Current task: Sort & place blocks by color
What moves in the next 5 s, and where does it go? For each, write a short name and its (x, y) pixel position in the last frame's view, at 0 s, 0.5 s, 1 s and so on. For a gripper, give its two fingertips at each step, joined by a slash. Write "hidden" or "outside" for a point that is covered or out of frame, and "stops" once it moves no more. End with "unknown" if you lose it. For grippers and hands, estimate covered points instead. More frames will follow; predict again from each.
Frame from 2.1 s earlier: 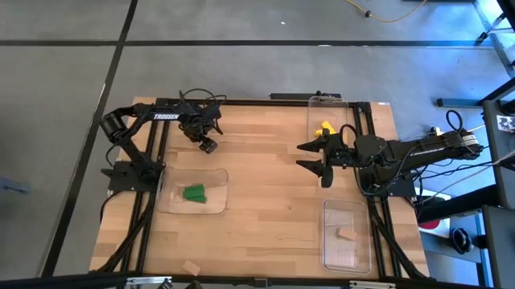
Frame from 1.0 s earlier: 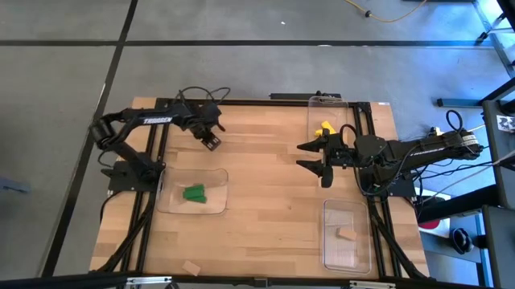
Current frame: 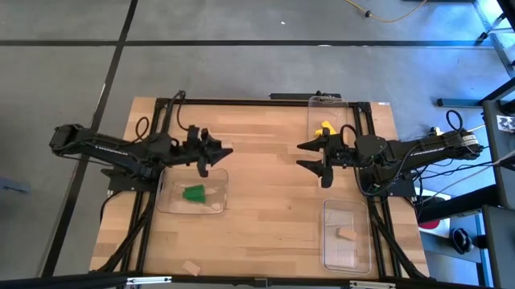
small wooden block: (227, 146) (227, 147) (227, 148) (229, 149) (233, 153) (241, 155) (251, 157) (255, 158) (255, 158) (266, 154) (294, 150)
robot's left gripper: (233, 145)/(233, 149) (233, 144)/(233, 149) (233, 146)/(233, 150) (234, 148)/(233, 152) (236, 152)/(235, 156) (255, 159)/(255, 162) (257, 154)/(257, 156) (260, 159)/(260, 160) (260, 160)/(260, 161) (259, 152)/(258, 155) (235, 138)/(236, 148)
robot's right gripper: (296, 161)/(297, 147) (296, 161)/(297, 147) (296, 162)/(297, 146) (288, 164)/(289, 147) (272, 164)/(274, 146) (256, 164)/(258, 146) (253, 166)/(254, 148) (250, 168)/(251, 151) (250, 164)/(251, 154) (255, 159)/(256, 150) (296, 154)/(298, 146)

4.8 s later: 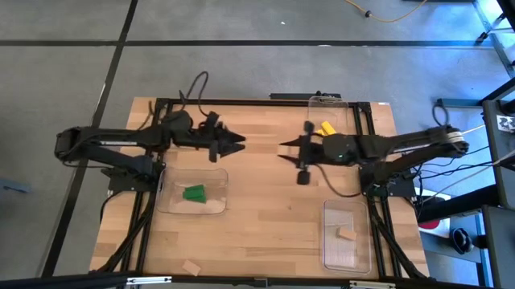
small wooden block: (283, 150) (309, 149) (308, 150) (308, 150) (307, 150) hidden hidden hidden hidden (336, 250) (336, 250)
robot's left gripper: (247, 140)/(246, 147) (230, 140)/(231, 153) (232, 140)/(232, 154) (232, 139)/(232, 154) (232, 138)/(232, 152) (232, 138)/(232, 152) (231, 136)/(233, 150) stops
robot's right gripper: (278, 155)/(279, 146) (303, 155)/(304, 147) (303, 154)/(304, 147) (303, 154)/(304, 147) (298, 157)/(299, 150) (324, 210)/(325, 203) (342, 242)/(344, 236) (334, 248)/(337, 241) (335, 254)/(338, 243) (332, 245)/(333, 231) (286, 172)/(290, 158)

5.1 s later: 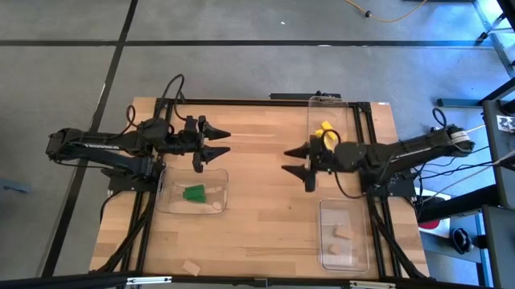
flat rectangular wooden block: (192, 267) (192, 267) (192, 267) (192, 267) hidden hidden hidden hidden hidden (236, 179) (249, 155)
robot's left gripper: (231, 135)/(230, 148) (231, 135)/(230, 148) (230, 159)/(229, 172) (205, 242)/(196, 258) (198, 268)/(189, 282) (197, 261)/(189, 275) (197, 257)/(190, 270) (200, 253)/(198, 260) (207, 231)/(204, 238) (240, 175)/(239, 182) (252, 153)/(253, 159)
robot's right gripper: (282, 167)/(285, 154) (282, 158)/(283, 144) (282, 158)/(283, 144) (281, 162)/(282, 148) stops

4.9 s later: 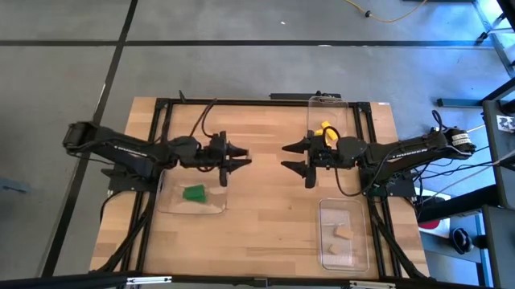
flat rectangular wooden block: (249, 155) (249, 154) (266, 157) (270, 156) (280, 154) (293, 152) (306, 150) hidden hidden hidden hidden
robot's left gripper: (251, 154)/(252, 160) (252, 152)/(253, 158) (265, 157)/(266, 163) (273, 157)/(273, 164) (272, 156)/(273, 162) (263, 151)/(264, 162) (234, 141)/(236, 151) stops
robot's right gripper: (281, 162)/(282, 149) (281, 162)/(282, 148) (271, 163)/(273, 150) (264, 163)/(266, 150) (264, 160)/(265, 153) (276, 161)/(277, 154) (300, 157)/(301, 150) (298, 162)/(299, 156) (328, 229)/(328, 224) (333, 242)/(336, 236) (333, 234)/(338, 229)

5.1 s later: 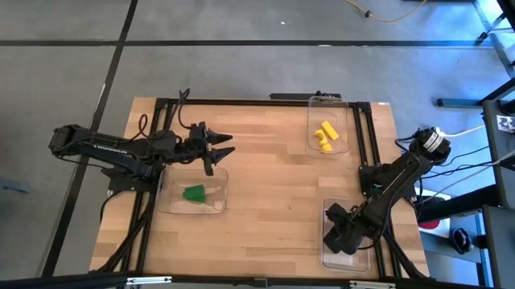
robot's left gripper: (233, 138)/(235, 148) (233, 137)/(235, 147) (233, 138)/(235, 148) (234, 142)/(235, 152) (234, 142)/(235, 152) (234, 142)/(235, 152) (230, 140)/(230, 148) (213, 143)/(213, 143) (202, 147)/(202, 147) (195, 154)/(195, 154) (204, 168)/(204, 168)
robot's right gripper: (333, 235)/(338, 230) (333, 235)/(340, 226) (333, 222)/(336, 212) (297, 173)/(300, 162) (279, 158)/(281, 146) (285, 154)/(285, 142) stops

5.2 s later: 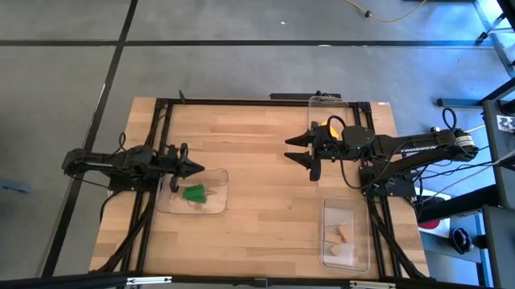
robot's right gripper: (285, 154)/(285, 142) (285, 154)/(285, 142) (285, 155)/(286, 142) (309, 144)/(309, 131) (333, 155)/(331, 142) (334, 155)/(333, 143) (325, 164)/(325, 152) (324, 175)/(322, 163) stops

